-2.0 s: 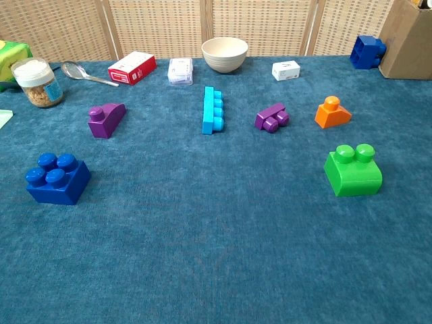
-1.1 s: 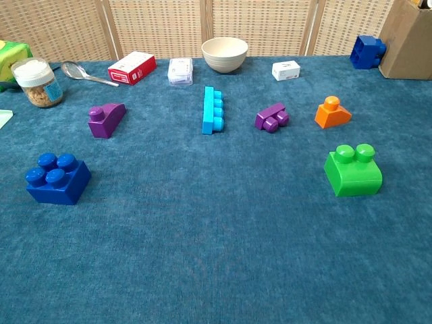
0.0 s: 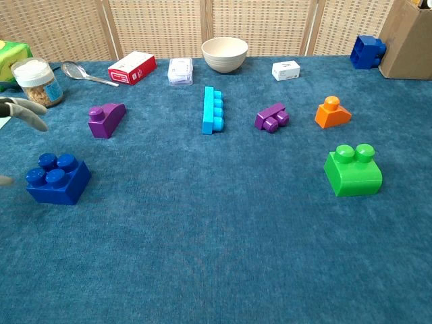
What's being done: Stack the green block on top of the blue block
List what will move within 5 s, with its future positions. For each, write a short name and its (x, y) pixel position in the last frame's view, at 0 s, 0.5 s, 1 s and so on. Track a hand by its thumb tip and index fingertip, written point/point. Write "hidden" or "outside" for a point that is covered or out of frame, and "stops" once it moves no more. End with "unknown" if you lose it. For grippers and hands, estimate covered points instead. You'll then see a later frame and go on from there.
blue four-stud block: (59, 180) (59, 180) (57, 182) (74, 164) (116, 135) (182, 141) (234, 156) (262, 172) (277, 175) (281, 176) (281, 176)
left robot hand: (12, 181)/(45, 129) (37, 195)/(71, 148) (53, 199)/(80, 161) (70, 180)/(94, 141) (109, 153)/(138, 113) (173, 159)/(205, 119) (225, 172)/(261, 138) (256, 188)/(288, 157) (273, 190)/(302, 161) (277, 184)/(319, 145) (262, 136)/(308, 82)

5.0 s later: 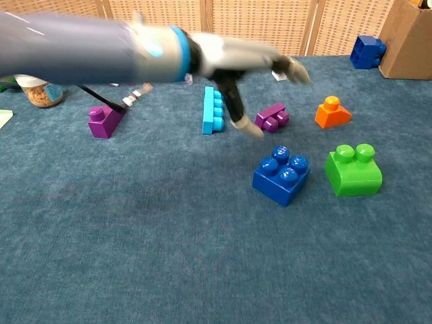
green rounded block: (353, 171) (353, 171) (353, 171) (353, 171) (353, 171) (353, 171) (353, 171) (353, 171) (354, 172) (357, 166) (365, 148)
left robot hand: (262, 136)/(308, 82) (161, 73)/(199, 16) outside outside outside outside outside outside outside outside outside
right robot hand: outside outside outside outside (422, 174)/(389, 112) (395, 186)/(364, 127) (383, 193)/(354, 139) (374, 195)/(352, 148) (375, 192)/(352, 148) (380, 183)/(354, 141) (389, 166)/(361, 123)

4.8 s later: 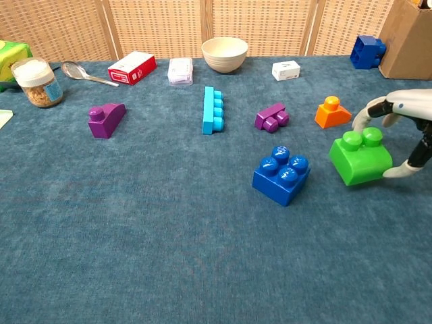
green rounded block: (361, 157) (371, 135) (374, 118) (359, 116) (330, 130) (297, 144) (284, 148) (281, 149) (280, 152) (281, 153) (284, 151)
right robot hand: (385, 174)/(357, 132) (396, 153)/(367, 110) (401, 135)/(368, 93) (389, 129)/(347, 92) (362, 139)/(315, 109) (329, 150)/(280, 124) (316, 153)/(268, 129) (312, 153)/(264, 130) (310, 156)/(263, 133) (311, 157)/(263, 134) (313, 156)/(265, 133)

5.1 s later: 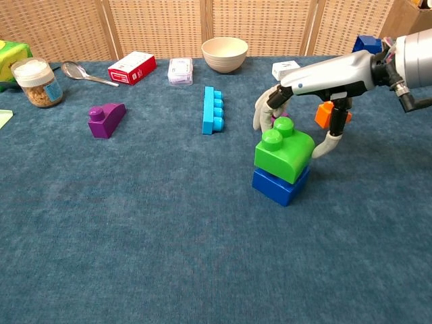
right robot hand: (314, 155)/(266, 132) (313, 156)/(265, 133) (311, 150)/(258, 127) (313, 141)/(254, 110) (320, 111)/(271, 84) (308, 87)/(266, 56) (268, 101)/(227, 68) (240, 128)/(202, 85) (226, 156)/(193, 107) (228, 168)/(197, 119) (231, 173)/(200, 122)

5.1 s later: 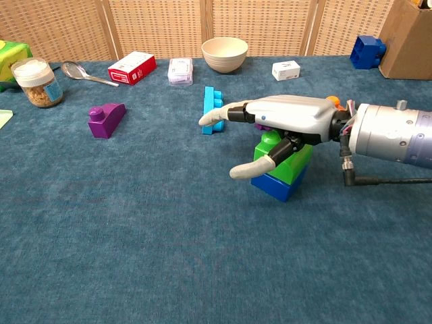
right robot hand: (232, 173)/(200, 123) (232, 175)/(200, 123) (233, 176)/(201, 121) (237, 184)/(204, 124) (239, 191)/(206, 128) (239, 192)/(206, 126) (241, 195)/(208, 128) (241, 195)/(209, 128) (233, 193)/(200, 126) (220, 196)/(188, 128) (217, 200)/(186, 133)

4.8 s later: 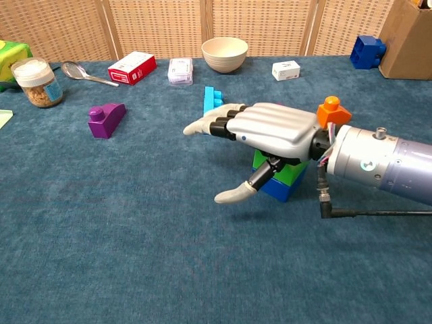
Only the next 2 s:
right robot hand: (217, 199)/(185, 132) (218, 202)/(187, 134) (221, 185)/(190, 117) (261, 128)/(238, 65) outside

